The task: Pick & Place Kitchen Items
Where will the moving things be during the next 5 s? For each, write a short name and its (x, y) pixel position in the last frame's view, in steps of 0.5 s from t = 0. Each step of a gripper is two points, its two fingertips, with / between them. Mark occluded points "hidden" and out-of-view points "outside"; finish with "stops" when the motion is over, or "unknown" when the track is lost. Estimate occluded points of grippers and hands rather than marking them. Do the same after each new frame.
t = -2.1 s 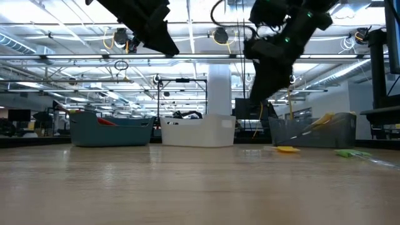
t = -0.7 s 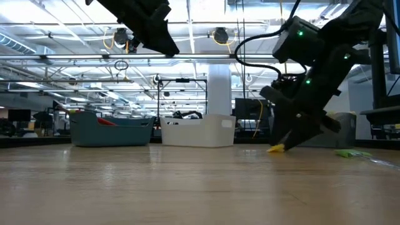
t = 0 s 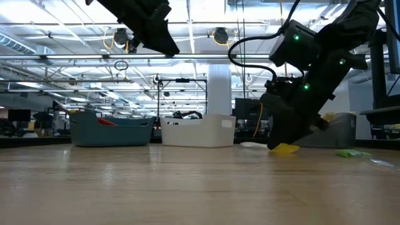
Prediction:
yellow spatula with clear handle: (273, 147) (274, 144) (251, 102) (227, 69) (212, 95) (208, 115) (210, 124) hidden hidden hidden hidden
white plastic bin: (198, 131) (198, 131) (198, 131) (198, 131) (198, 131) (198, 131) (199, 130) (211, 131) (220, 131) stops
robot's right gripper: (274, 151)/(279, 151) (278, 147)/(279, 147) (264, 104)/(265, 105) (231, 70)/(232, 70) (207, 99)/(208, 99) (216, 122)/(217, 122) (218, 125)/(219, 125) (217, 127)/(221, 127) (206, 106)/(211, 105) (227, 91)/(229, 93) (300, 118)/(284, 116)

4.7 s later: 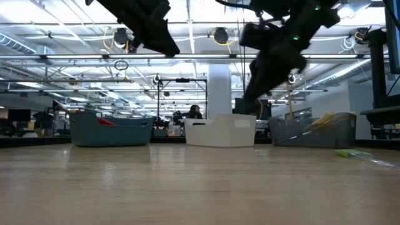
green spatula with clear handle: (364, 157) (364, 157) (364, 157) (366, 154) (365, 152) (366, 146) (342, 130) (278, 100) (238, 84) (230, 98) (232, 112)
robot's right gripper: (246, 99)/(243, 98) (332, 126)/(309, 123) (370, 145)/(336, 141) (372, 157)/(339, 152) (386, 171)/(372, 169) (365, 153)/(362, 152) (379, 134)/(377, 134) (289, 105)/(288, 105) (246, 83)/(246, 83) (235, 94)/(236, 94) (239, 115)/(240, 115)

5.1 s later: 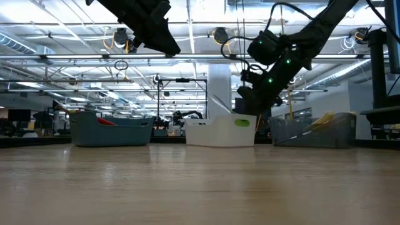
white plastic bin: (221, 131) (230, 131) stops
robot's left gripper: (177, 53)/(180, 51) (177, 53)/(180, 51) (177, 53)/(180, 51) (176, 53)/(180, 51) (175, 43)/(178, 40) (142, 11)/(142, 7) (116, 6)/(111, 1) (98, 19)/(91, 16) (82, 36)/(74, 34) (73, 23)/(60, 20) (80, 28)/(69, 26)
robot's right gripper: (243, 118)/(243, 118) (249, 123)/(250, 123) (242, 118)/(246, 118) (224, 106)/(226, 106) (225, 77)/(224, 78) (290, 17)/(285, 21) outside outside outside outside outside

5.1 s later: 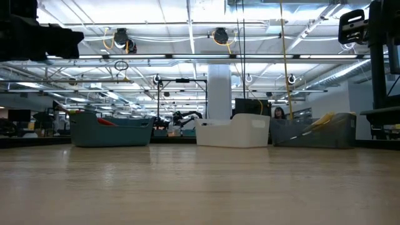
robot's right gripper: outside outside outside (349, 21)/(340, 26) (348, 25)/(340, 29) (348, 25)/(340, 29) (322, 57)/(318, 60) (314, 67)/(312, 70) stops

